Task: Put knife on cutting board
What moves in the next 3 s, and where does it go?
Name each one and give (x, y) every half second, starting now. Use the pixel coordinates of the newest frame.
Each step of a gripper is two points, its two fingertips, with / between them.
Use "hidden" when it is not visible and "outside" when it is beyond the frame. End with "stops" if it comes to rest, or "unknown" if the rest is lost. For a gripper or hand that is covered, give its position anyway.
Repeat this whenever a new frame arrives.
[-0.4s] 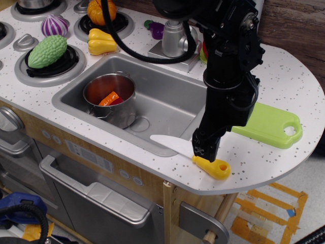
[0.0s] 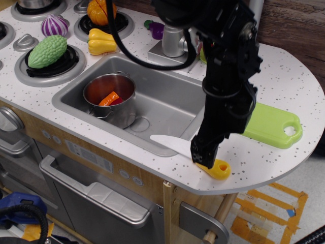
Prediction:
toy knife with yellow handle: (193, 157) (193, 157) (193, 157) (197, 145) (204, 126) (220, 113) (241, 105)
black robot gripper: (203, 166)/(213, 154) (201, 171)/(212, 158) (200, 176)/(211, 161) (205, 166)/(215, 152) (213, 146)/(223, 134) (228, 132)/(236, 122) (247, 123)/(254, 112)

